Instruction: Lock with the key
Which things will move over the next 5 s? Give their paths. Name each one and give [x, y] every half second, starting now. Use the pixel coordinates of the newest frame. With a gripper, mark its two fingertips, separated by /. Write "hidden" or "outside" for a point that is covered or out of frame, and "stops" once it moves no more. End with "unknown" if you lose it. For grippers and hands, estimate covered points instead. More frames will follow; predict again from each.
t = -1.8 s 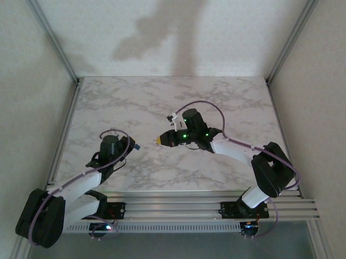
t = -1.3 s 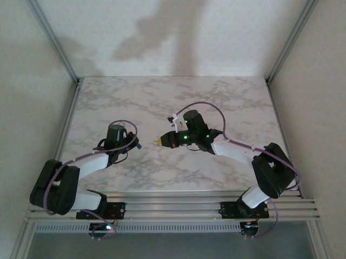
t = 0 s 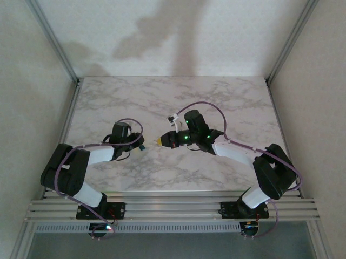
robot's left gripper: [137, 140]/[142, 138] [130, 136]/[142, 131] [119, 135]/[132, 128] [112, 135]/[126, 127] [111, 135]/[124, 126] [111, 135]/[124, 126] [111, 135]/[125, 126] [111, 135]/[125, 126] [111, 135]/[124, 126] [112, 136]/[125, 127] [114, 138]/[127, 128]
robot's right gripper: [158, 142]/[158, 142] [159, 142]/[159, 142] [154, 143]/[154, 143] [151, 144]/[151, 144] [149, 144]/[149, 144] [148, 144]/[148, 144] [148, 146]/[150, 145] [146, 146]/[151, 145] [147, 143]/[157, 140] [157, 133]/[175, 126] [173, 135]/[193, 130]

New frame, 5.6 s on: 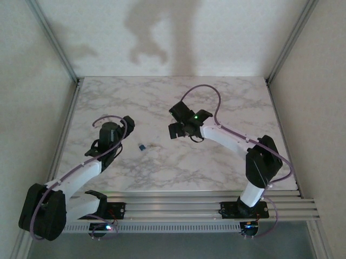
robot's right gripper: [175, 132]/[194, 129] [175, 128]/[188, 125] [174, 126]/[186, 123] [175, 125]/[186, 123] [174, 126]/[184, 124] [176, 126]/[185, 124] [175, 126]/[183, 125] [176, 126]/[182, 125] [176, 126]/[181, 125] [177, 129]/[181, 128] [178, 132]/[182, 131]

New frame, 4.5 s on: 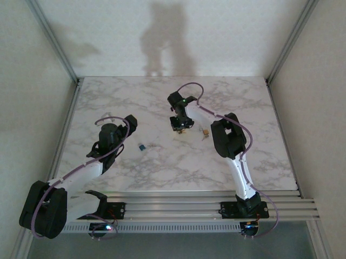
black padlock with keys: [178, 128] [178, 130] [176, 133] [171, 136] [164, 140] stops
robot's left gripper: [118, 127]/[131, 117] [118, 127]/[132, 117] [124, 127]/[137, 119] [137, 128]/[148, 122] [148, 132]/[155, 127] [154, 132]/[158, 128] [156, 132]/[159, 129] [158, 131]/[159, 130] stops
robot's right gripper: [177, 129]/[181, 128] [178, 132]/[182, 131] [177, 134]/[181, 133] [171, 137]/[175, 136] [165, 141]/[169, 140] [164, 141]/[168, 140] stops

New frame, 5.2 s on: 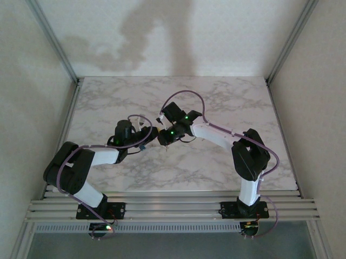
black padlock with keys: [163, 140] [163, 140] [163, 140] [163, 140] [162, 141] [162, 143] [162, 143] [162, 142] [163, 142] [164, 143] [167, 147]
robot's left gripper: [159, 132]/[160, 131] [159, 132]/[160, 131] [160, 132]/[160, 131] [159, 132]/[160, 132] [159, 131]/[159, 131] [159, 131]/[159, 131] [159, 131]/[160, 131] [160, 131]/[160, 131] [161, 130]/[161, 130] [162, 130]/[162, 130] [167, 133]/[167, 133]
robot's right gripper: [161, 142]/[165, 140] [162, 142]/[166, 140] [162, 142]/[166, 140] [162, 143]/[166, 141] [161, 144]/[167, 141] [162, 145]/[170, 141] [161, 144]/[168, 141] [160, 144]/[166, 141] [161, 144]/[165, 142] [162, 144]/[164, 143] [166, 148]/[168, 148]

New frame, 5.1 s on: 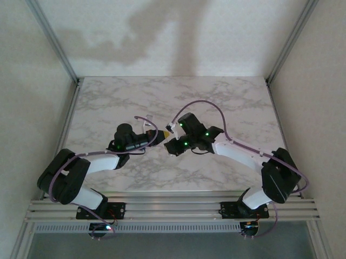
black padlock with keys: [168, 148] [169, 152] [170, 153] [170, 153] [171, 154] [172, 155] [174, 155] [176, 155] [178, 154] [179, 152] [181, 151]
robot's left gripper: [168, 134]/[168, 134] [172, 138]/[172, 138] [173, 139]/[173, 139] [174, 141]/[174, 141] [175, 141]/[175, 141] [178, 142]/[177, 142] [180, 143]/[180, 143] [182, 142]/[182, 143] [184, 142]/[184, 142] [186, 140]/[186, 140] [188, 139]/[188, 140]
robot's right gripper: [167, 149]/[168, 149] [169, 154]/[170, 153] [169, 156]/[170, 155] [170, 157]/[170, 156] [171, 157]/[171, 157] [173, 157]/[173, 157] [174, 158]/[174, 158] [176, 157]/[176, 157] [177, 156]/[177, 156] [179, 154]/[179, 154] [181, 152]/[181, 152]

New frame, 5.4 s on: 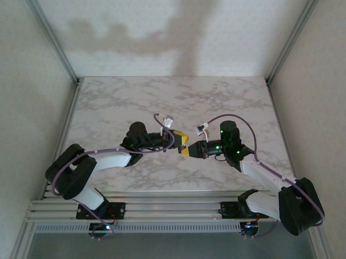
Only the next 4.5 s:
black padlock with keys: [182, 149] [183, 149] [185, 148] [186, 148] [186, 146] [186, 143] [185, 143] [182, 147] [179, 152] [177, 146]
robot's left gripper: [189, 140]/[189, 140] [190, 138]/[190, 139] [191, 138]/[191, 138] [191, 137]/[191, 138] [192, 136]/[192, 136] [191, 133]/[191, 133] [189, 133]/[190, 133] [184, 143]/[184, 143] [180, 142]/[180, 142] [177, 136]/[177, 136]
robot's right gripper: [182, 152]/[182, 152] [183, 150]/[183, 150] [185, 149]/[185, 149] [186, 149]/[186, 149] [187, 147]/[187, 147] [187, 143]/[187, 143] [187, 143]/[187, 142] [187, 132]/[187, 132] [188, 128]/[193, 126] [190, 124]/[198, 124]

